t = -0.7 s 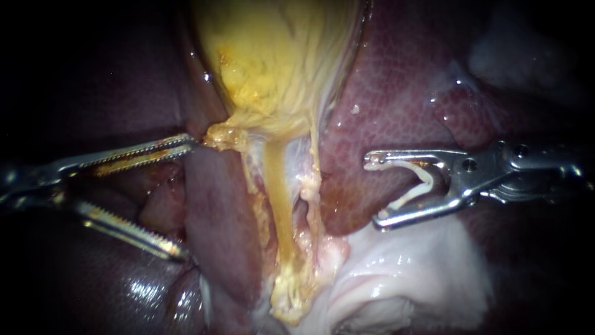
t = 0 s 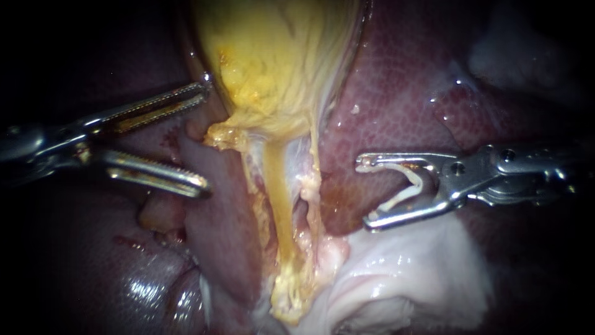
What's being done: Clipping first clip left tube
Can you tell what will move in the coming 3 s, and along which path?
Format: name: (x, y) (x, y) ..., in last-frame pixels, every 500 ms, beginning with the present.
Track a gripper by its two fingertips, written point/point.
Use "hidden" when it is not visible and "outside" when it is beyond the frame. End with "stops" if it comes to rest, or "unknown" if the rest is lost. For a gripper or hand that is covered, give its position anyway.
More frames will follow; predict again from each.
white surgical clip: (395, 190) (395, 190) (387, 195) (331, 221) (298, 244) (281, 264) (268, 280)
left gripper: (208, 87)/(207, 189) (259, 142)/(261, 152) (221, 122)/(223, 129) (214, 127)/(216, 133) (218, 128)/(220, 135) (230, 128)/(231, 136) (239, 128)/(241, 136)
right gripper: (357, 163)/(365, 225) (357, 163)/(365, 225) (349, 168)/(357, 230) (298, 196)/(305, 254) (268, 221)/(275, 275) (251, 244)/(262, 294) (237, 262)/(251, 310)

